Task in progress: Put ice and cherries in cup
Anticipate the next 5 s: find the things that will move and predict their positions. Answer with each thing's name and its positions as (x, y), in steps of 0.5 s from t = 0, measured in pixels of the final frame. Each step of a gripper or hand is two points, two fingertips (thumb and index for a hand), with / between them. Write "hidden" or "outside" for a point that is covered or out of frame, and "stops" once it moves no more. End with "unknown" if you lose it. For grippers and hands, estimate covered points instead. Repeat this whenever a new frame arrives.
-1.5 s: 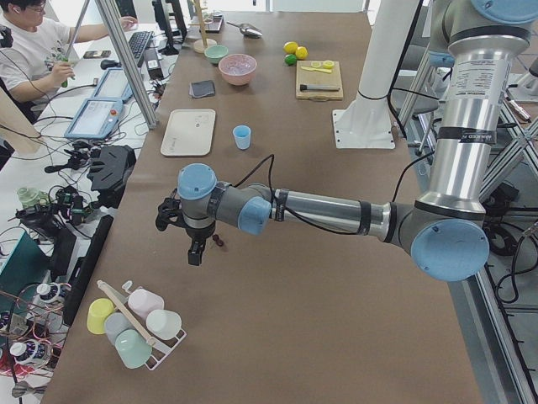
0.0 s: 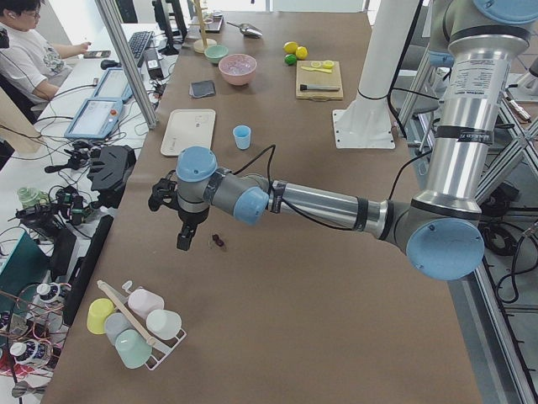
hand on the right: (86, 49)/(92, 43) (80, 53)/(86, 49) (74, 57)/(79, 56) (65, 57)/(70, 57) (66, 58)/(71, 57) (71, 60)/(76, 58) stops
robot's right gripper: (250, 2)/outside (237, 17)/(234, 11) (230, 56)/(223, 48) (227, 66)/(218, 58) (232, 66)/(221, 60) (237, 71)/(226, 64) (238, 73)/(227, 67) (238, 74)/(227, 68) (237, 75)/(228, 70) stops

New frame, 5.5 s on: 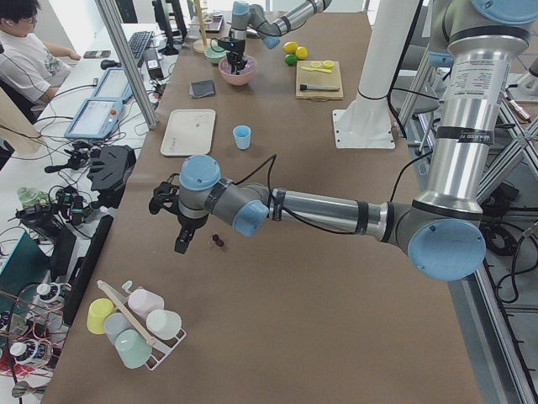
clear ice cube: (235, 72) (232, 68) (230, 64) (230, 67) (234, 91) (239, 116) (242, 125) hidden hidden hidden hidden
hand on the right: (73, 56)/(81, 58) (76, 52)/(83, 55) (79, 48)/(84, 51) (77, 45)/(82, 47) (63, 42)/(64, 39) (48, 39)/(46, 31) (46, 38)/(43, 29) (55, 46)/(56, 39) (68, 59)/(73, 56) (72, 63)/(78, 61) (72, 63)/(78, 61)
robot's right gripper: (234, 74)/(230, 72) (234, 74)/(231, 72) (232, 70)/(229, 68) (227, 62)/(224, 61) (228, 87)/(226, 85) (237, 118)/(235, 115) (241, 126)/(239, 122) (241, 127)/(239, 123) (242, 128)/(238, 121) (226, 96)/(223, 88) (222, 60)/(222, 53)

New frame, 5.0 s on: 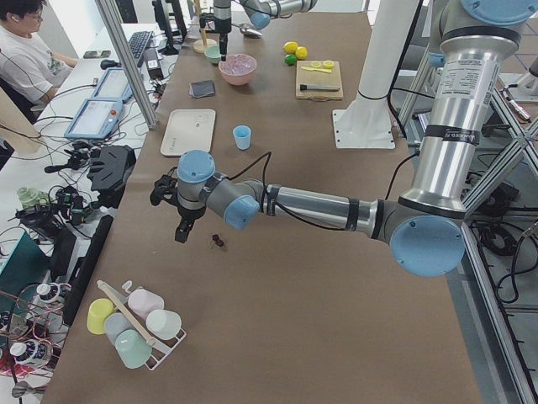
robot's right gripper: (221, 61)/(222, 54) (231, 53)/(232, 44) (237, 59)/(237, 49) (234, 67)/(234, 58) (233, 69)/(233, 60) (232, 69)/(232, 62) (232, 70)/(232, 63) (232, 71)/(232, 65) (233, 70)/(233, 67) (229, 65)/(229, 63) (224, 64)/(224, 62)

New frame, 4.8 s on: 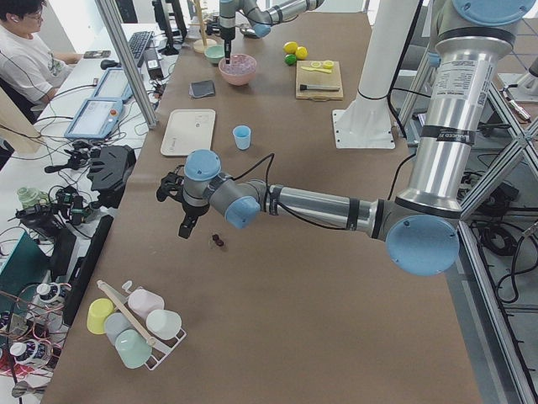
clear ice cube: (228, 63) (232, 85) (236, 109) hidden hidden hidden hidden hidden hidden hidden hidden
hand on the left: outside outside (61, 63)/(66, 64) (62, 61)/(68, 62) (66, 57)/(73, 57) (70, 52)/(77, 53) (72, 55)/(78, 55) (74, 57)/(79, 56) stops
hand on the right: (76, 60)/(82, 56) (81, 42)/(85, 47) (77, 40)/(82, 41) (75, 39)/(81, 37) (78, 37)/(84, 34) (80, 35)/(87, 30) (82, 40)/(89, 35) (85, 44)/(91, 39) (83, 44)/(89, 40) stops
robot's right gripper: (224, 62)/(224, 60) (228, 82)/(228, 80) (236, 111)/(236, 108) (235, 126)/(235, 123) (238, 130)/(238, 125) (230, 102)/(229, 92) (233, 68)/(229, 58) (240, 67)/(235, 56) stops

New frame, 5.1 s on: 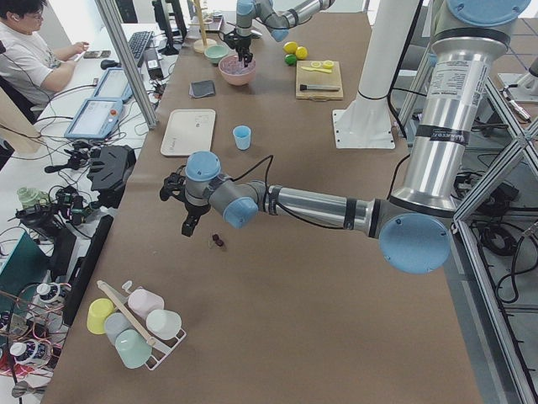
clear ice cube: (246, 66) (246, 66) (246, 66) (246, 67) (245, 70) (243, 73) (244, 83) (252, 121) (246, 124) (240, 123) hidden
robot's right gripper: (243, 65)/(238, 59) (244, 65)/(238, 60) (244, 65)/(239, 59) (243, 64)/(239, 60) (242, 63)/(239, 60) (237, 59)/(235, 56) (242, 80)/(241, 77) (249, 122)/(249, 119) (245, 127)/(245, 123) (237, 122)/(237, 118) (235, 126)/(235, 123)

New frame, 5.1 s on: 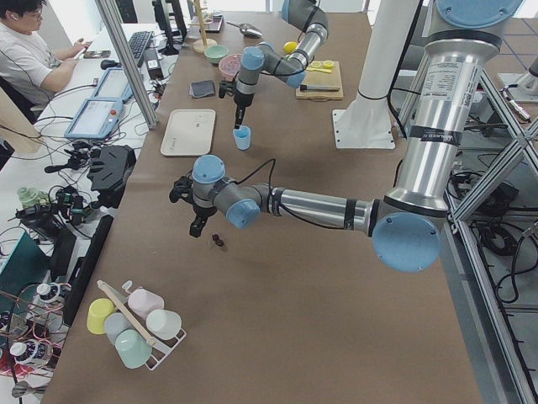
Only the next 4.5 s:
dark red cherries: (218, 241) (218, 241) (218, 241) (218, 241) (218, 241) (218, 241) (216, 237) (212, 229) (213, 200) (217, 158)
hand on the left: (75, 57)/(81, 56) (75, 57)/(81, 56) (75, 57)/(81, 56) (75, 57)/(81, 56) (75, 57)/(81, 56) (75, 57)/(81, 56) (74, 57)/(80, 56) (73, 56)/(79, 56) (69, 52)/(76, 53) (65, 47)/(72, 48)
robot's left gripper: (197, 234)/(210, 214) (198, 236)/(210, 215) (202, 242)/(213, 222) (199, 249)/(211, 230) (207, 250)/(218, 231) (211, 248)/(220, 231) (213, 245)/(217, 239) (210, 236)/(212, 232) (203, 205)/(205, 201) (216, 156)/(217, 152)
robot's right gripper: (235, 127)/(235, 124) (235, 129)/(236, 123) (232, 113)/(232, 102) (232, 63)/(230, 55) (246, 17)/(241, 11) (256, 9)/(249, 3) (256, 9)/(250, 2) (262, 9)/(256, 3) (265, 7)/(259, 1) (265, 5)/outside

